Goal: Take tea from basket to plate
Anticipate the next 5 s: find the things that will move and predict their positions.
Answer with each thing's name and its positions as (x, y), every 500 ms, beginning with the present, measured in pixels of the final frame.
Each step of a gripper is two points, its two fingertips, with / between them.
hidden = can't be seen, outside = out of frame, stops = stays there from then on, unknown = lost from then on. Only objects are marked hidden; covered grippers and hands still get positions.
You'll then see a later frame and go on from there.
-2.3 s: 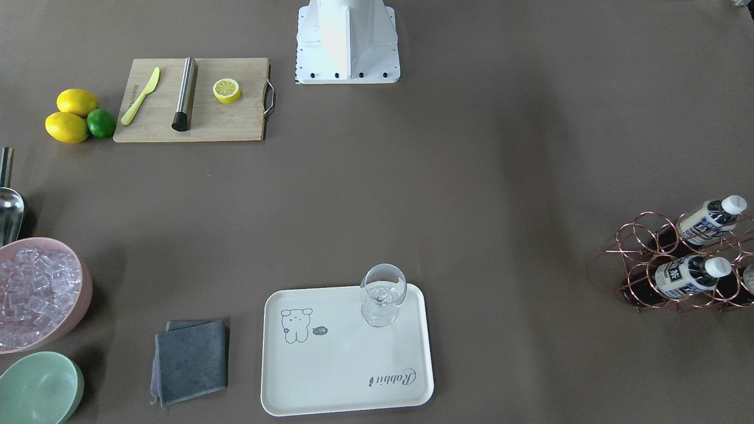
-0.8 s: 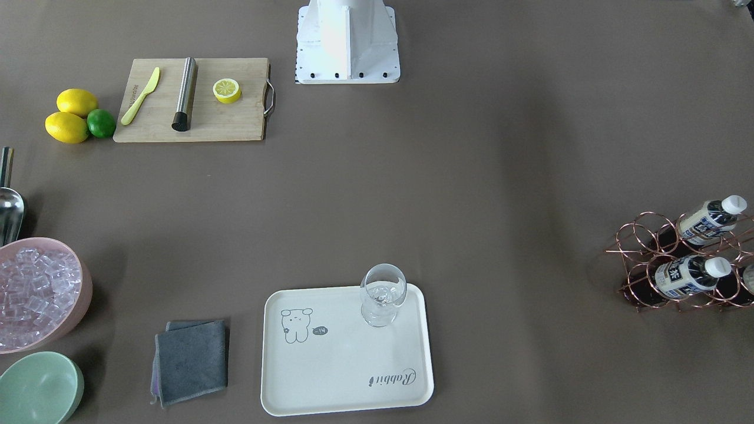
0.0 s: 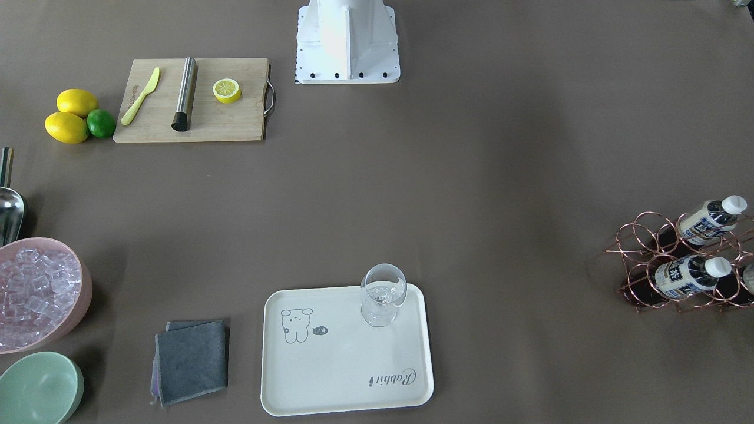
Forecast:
copper wire basket: (692, 260) (692, 260) (692, 260) (692, 260) (692, 260) (692, 260) (692, 255) (692, 248) (692, 241) (657, 222) (557, 171)
tea bottle with white cap: (677, 279) (677, 279) (677, 279) (677, 279) (677, 279) (677, 279) (678, 275) (680, 268) (680, 261) (640, 246) (529, 199)
tea bottle with white cap: (697, 228) (697, 228) (697, 228) (697, 228) (697, 228) (697, 228) (699, 224) (702, 217) (704, 209) (659, 190) (558, 143)
tea bottle with white cap: (742, 283) (742, 283) (742, 283) (742, 283) (742, 283) (742, 283) (743, 279) (744, 273) (744, 267) (724, 235) (624, 185)
robot's left gripper: outside outside outside outside outside outside outside outside outside outside (636, 102)/(644, 114)

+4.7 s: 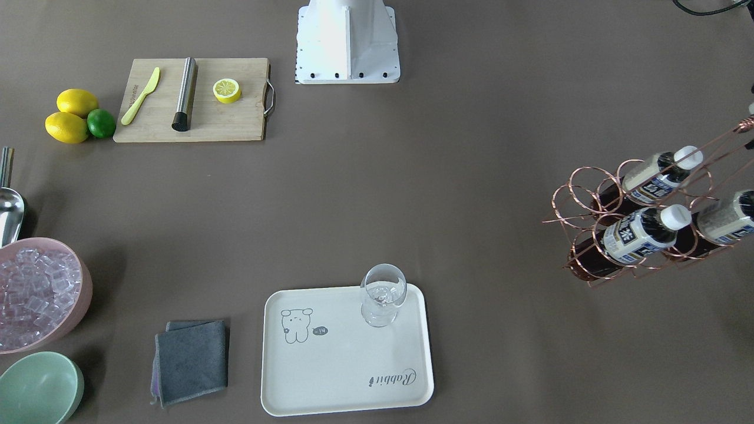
copper wire basket: (646, 216) (517, 151) (439, 155) (402, 154) (390, 146) (378, 138) (371, 139) (365, 145) (363, 152) (361, 160) (360, 168)
tea bottle with white cap: (628, 241) (484, 180) (401, 179) (363, 175) (351, 167) (338, 158) (330, 160) (324, 167) (321, 174) (320, 181) (318, 188)
tea bottle with white cap: (646, 184) (519, 124) (440, 129) (403, 129) (391, 122) (379, 115) (370, 117) (364, 124) (361, 130) (359, 137) (356, 144)
tea bottle with white cap: (718, 225) (582, 168) (500, 170) (460, 168) (446, 162) (431, 155) (422, 158) (415, 165) (412, 171) (411, 176) (409, 182)
robot's left gripper: (751, 133)/outside (586, 92)/(592, 104) (465, 74)/(468, 87) (403, 70)/(405, 82) (395, 67)/(396, 78) (387, 75)/(389, 86) (376, 90)/(378, 100) (368, 99)/(369, 109) (364, 102)/(365, 113) (361, 113)/(362, 124) (361, 114)/(362, 125)
robot's right gripper: outside outside outside outside outside outside outside (83, 173)/(21, 191) (128, 145)/(68, 169) (204, 118)/(154, 153) (284, 114)/(242, 151)

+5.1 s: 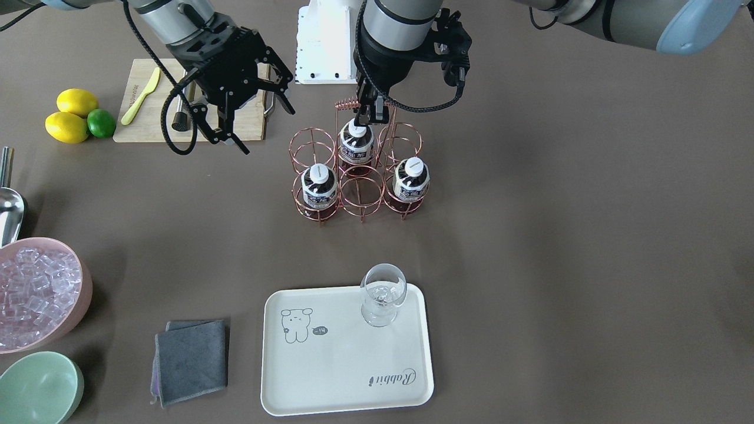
robot's right gripper: (290, 116)/(248, 152) (315, 133)/(279, 167) (318, 151)/(285, 184) (324, 144)/(294, 179) (327, 152)/(300, 186) (327, 156)/(304, 186) (327, 159)/(306, 185) (326, 163)/(308, 185) (325, 166)/(311, 184) (324, 167)/(313, 180) (324, 156)/(313, 170)

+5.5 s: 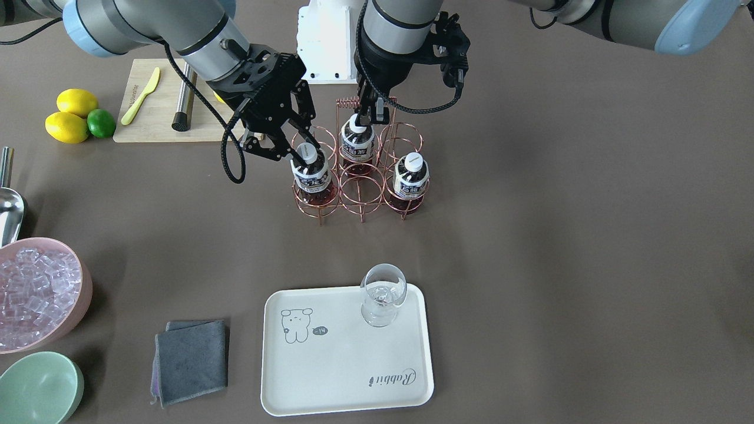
copper wire basket: (359, 168) (359, 171) (359, 171) (358, 171) (358, 171) (358, 171) (358, 171) (358, 171) (358, 171) (371, 175) (398, 182)
tea bottle with white cap: (312, 175) (303, 175) (292, 193) (280, 211) (283, 260) (290, 316) (297, 337) (303, 340) stops
tea bottle with white cap: (356, 143) (354, 147) (353, 146) (353, 145) (353, 145) (353, 145) (353, 145) (353, 145) (353, 145) (368, 149) (397, 157)
tea bottle with white cap: (409, 180) (409, 180) (409, 180) (409, 179) (409, 179) (409, 179) (409, 179) (409, 179) (409, 179) (424, 185) (456, 199)
robot's left gripper: (362, 114)/(362, 125) (362, 114)/(363, 125) (362, 114)/(363, 125) (361, 114)/(362, 125) (362, 115)/(362, 126) (361, 116)/(362, 127) (361, 117)/(362, 128) (361, 117)/(362, 128) (361, 117)/(362, 128) (363, 116)/(364, 127) (401, 114)/(403, 126)
robot's right gripper: (317, 150)/(305, 165) (303, 147)/(289, 163) (296, 141)/(281, 158) (279, 169)/(260, 187) (277, 249)/(257, 268) (291, 312)/(269, 330) (310, 326)/(291, 343) (308, 326)/(290, 341) (307, 322)/(289, 338) (307, 319)/(290, 335) (305, 314)/(288, 329)

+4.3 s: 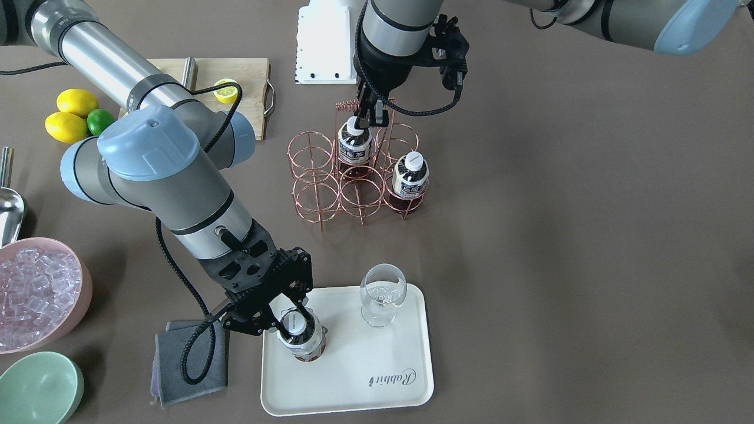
copper wire basket: (358, 171) (385, 179) (412, 186) (486, 187) (567, 186) (615, 209) (652, 239) (688, 270) (684, 280) (673, 286) (670, 287)
tea bottle with white cap: (353, 145) (383, 153) (412, 161) (489, 163) (572, 163) (623, 185) (662, 215) (701, 245) (694, 256) (679, 261) (675, 262)
tea bottle with white cap: (409, 179) (440, 192) (472, 206) (546, 211) (627, 216) (672, 240) (704, 272) (736, 304) (734, 311) (726, 312) (725, 311)
robot's left gripper: (361, 117)/(362, 128) (378, 116)/(379, 127) (440, 107)/(442, 119) (543, 109)/(546, 121) (643, 117)/(646, 129) (737, 136)/(739, 148) outside outside outside outside outside
robot's right gripper: (307, 321)/(290, 336) (305, 317)/(288, 332) (312, 304)/(282, 331) (317, 279)/(269, 323) (278, 233)/(224, 275) (150, 193)/(85, 233) (30, 200)/outside outside outside outside outside

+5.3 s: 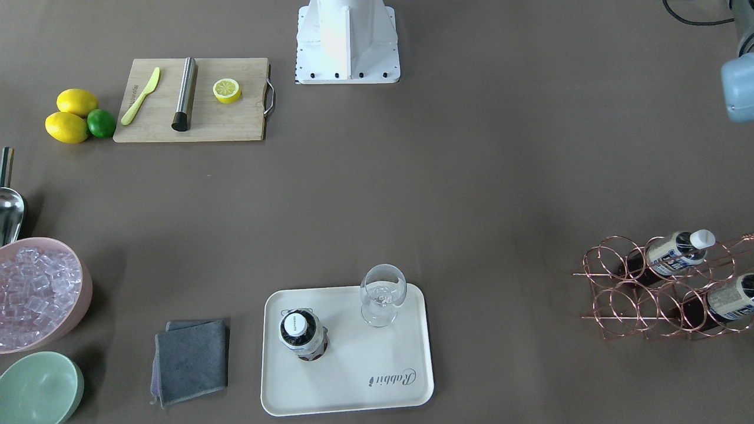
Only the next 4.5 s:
robot's left gripper: outside outside outside (745, 90)/outside (743, 105)/outside outside outside outside outside outside

